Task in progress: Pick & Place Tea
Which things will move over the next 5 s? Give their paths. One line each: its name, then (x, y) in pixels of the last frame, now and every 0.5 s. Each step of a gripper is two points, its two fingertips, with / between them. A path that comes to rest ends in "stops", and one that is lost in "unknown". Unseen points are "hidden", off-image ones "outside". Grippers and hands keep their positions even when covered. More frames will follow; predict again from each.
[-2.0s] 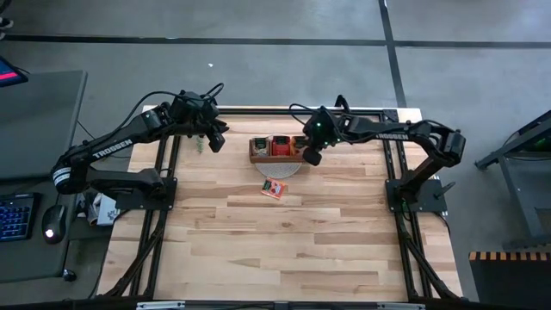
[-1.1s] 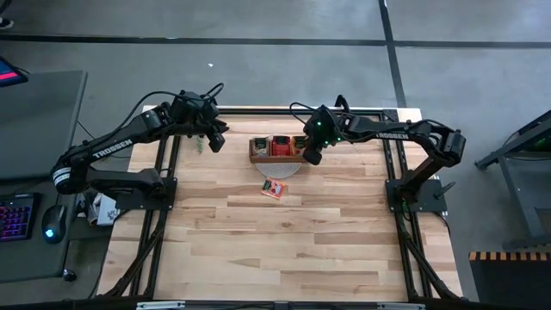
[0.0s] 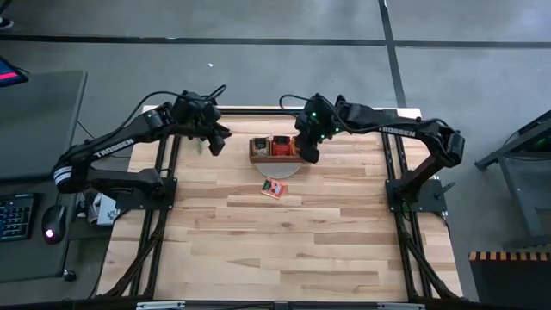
robot's left gripper: (229, 131)/(231, 134) (235, 137)/(237, 140) (241, 156)/(243, 159) (253, 177)/(255, 180) (256, 187)/(258, 189) (257, 187)/(259, 189) (257, 187)/(259, 189) (258, 187)/(260, 189) (259, 192)/(262, 193) (258, 191)/(266, 193) (260, 192)/(267, 193)
robot's right gripper: (294, 145)/(296, 139) (289, 153)/(289, 153) (287, 172)/(287, 172) (286, 180)/(286, 180) (282, 191)/(282, 191) (279, 193)/(279, 193) (278, 194)/(278, 194) stops

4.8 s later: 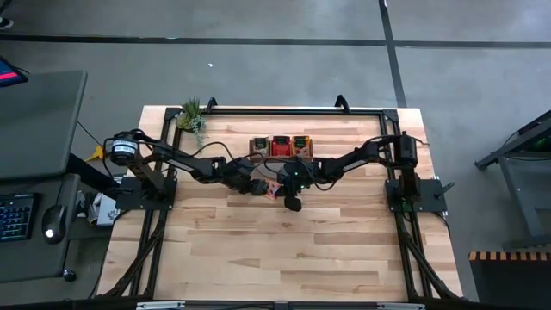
orange tea packet: (271, 189) (271, 189) (272, 190) (274, 189) (277, 183) (281, 168) (284, 155) (284, 155) (284, 155) (286, 152) (288, 149)
robot's left gripper: (259, 191)/(267, 192) (262, 193)/(269, 194) (263, 194)/(265, 194) (263, 194)/(263, 194) (270, 186)/(270, 186) (275, 157)/(275, 157) (276, 154)/(276, 154) (275, 154)/(275, 154) (275, 154)/(275, 154) (275, 154)/(275, 154) (276, 150)/(277, 157)
robot's right gripper: (276, 196)/(276, 196) (275, 196)/(275, 196) (275, 196)/(275, 196) (275, 198)/(275, 198) (285, 176)/(285, 175) (293, 158)/(292, 151) (290, 155)/(289, 143) (284, 153)/(283, 144) (280, 152)/(280, 147) (280, 149)/(280, 148) (282, 146)/(282, 146)

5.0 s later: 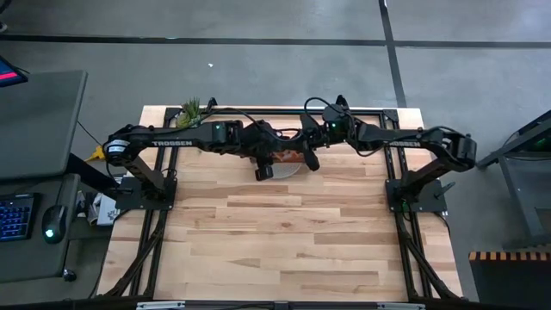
orange tea packet: (288, 149) (300, 145) stops
robot's left gripper: (276, 150)/(277, 157) (257, 127)/(263, 141) (243, 122)/(251, 133) (243, 126)/(252, 134) (239, 122)/(248, 131) (238, 122)/(247, 132) (238, 123)/(246, 132) (238, 123)/(246, 132) (232, 120)/(240, 130) (194, 119)/(200, 126) (207, 134)/(209, 139)
robot's right gripper: (282, 146)/(282, 146) (298, 130)/(298, 130) (303, 134)/(303, 134) (300, 139)/(300, 139) (295, 139)/(295, 139) (296, 139)/(296, 139) (298, 143)/(299, 140) (304, 137)/(305, 133) (312, 131)/(313, 127) (347, 127)/(348, 122) (362, 123)/(362, 120)

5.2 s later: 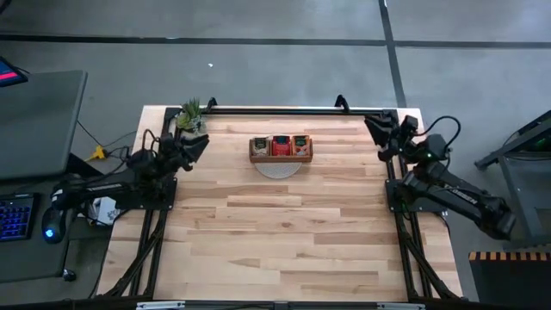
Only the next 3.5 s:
robot's left gripper: (210, 136)/(210, 141) (211, 138)/(212, 142) (212, 139)/(213, 144) (212, 147)/(211, 154) (210, 146)/(210, 153) (215, 158)/(217, 168) stops
robot's right gripper: (364, 120)/(364, 116) (368, 122)/(368, 120) (362, 135)/(361, 131) (372, 142)/(371, 137) (365, 150)/(365, 146) (352, 157)/(354, 152) stops

